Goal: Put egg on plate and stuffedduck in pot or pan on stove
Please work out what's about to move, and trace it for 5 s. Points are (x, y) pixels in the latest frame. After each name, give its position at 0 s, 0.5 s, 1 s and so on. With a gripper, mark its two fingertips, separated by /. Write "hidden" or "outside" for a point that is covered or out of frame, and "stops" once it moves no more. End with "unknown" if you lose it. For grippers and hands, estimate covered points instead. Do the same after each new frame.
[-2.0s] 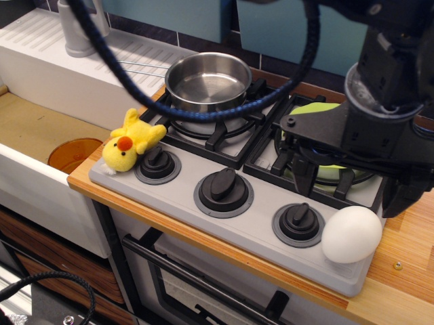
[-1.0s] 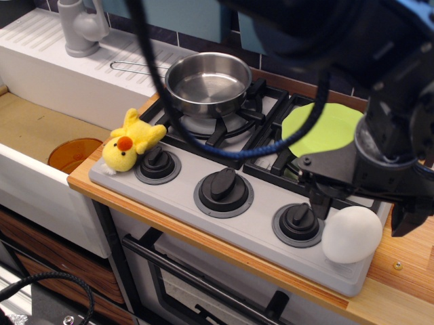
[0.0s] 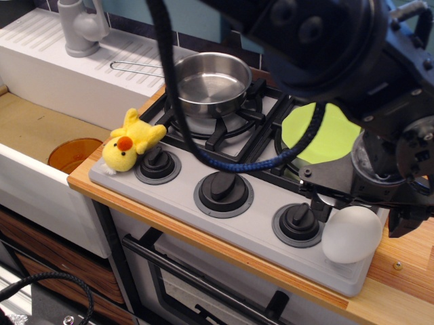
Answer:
white egg: (351, 234) (353, 235) (359, 240) (361, 245) (364, 250) (366, 256) (363, 254) (364, 244) (361, 193) (342, 139) (324, 110)
black robot gripper: (321, 221)/(393, 237) (326, 230)/(397, 246) (327, 230)/(397, 246) (329, 235)/(398, 251) (331, 240)/(399, 255) (330, 244)/(399, 261) (328, 247)/(397, 265) (330, 240)/(395, 255) (325, 189)/(396, 207) (309, 137)/(374, 154) (297, 111)/(353, 124)

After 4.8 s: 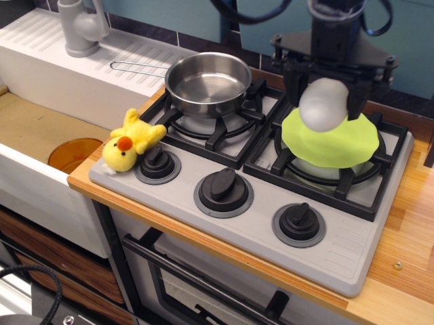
white egg: (323, 104) (327, 118) (337, 133) (323, 136) (334, 137) (330, 138) (326, 138) (326, 138) (332, 139) stops
black robot gripper: (295, 106)/(353, 120) (300, 120)/(355, 132) (306, 135)/(367, 150) (310, 132)/(378, 150) (293, 121)/(360, 142) (263, 110)/(327, 131) (211, 108)/(270, 130) (147, 123)/(201, 143) (117, 114)/(165, 132) (126, 109)/(171, 127) (117, 133)/(166, 148)

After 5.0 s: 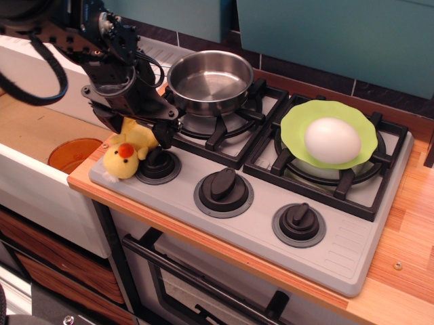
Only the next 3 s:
yellow stuffed duck: (130, 148) (133, 148) (142, 132) (151, 115) (168, 88) (199, 43) (198, 54)
black robot gripper: (117, 133)/(166, 148) (124, 133)/(164, 146) (136, 113)/(166, 123) (148, 94)/(168, 101) (168, 64)/(181, 70) (199, 21)/(212, 27) (190, 24)/(210, 31)

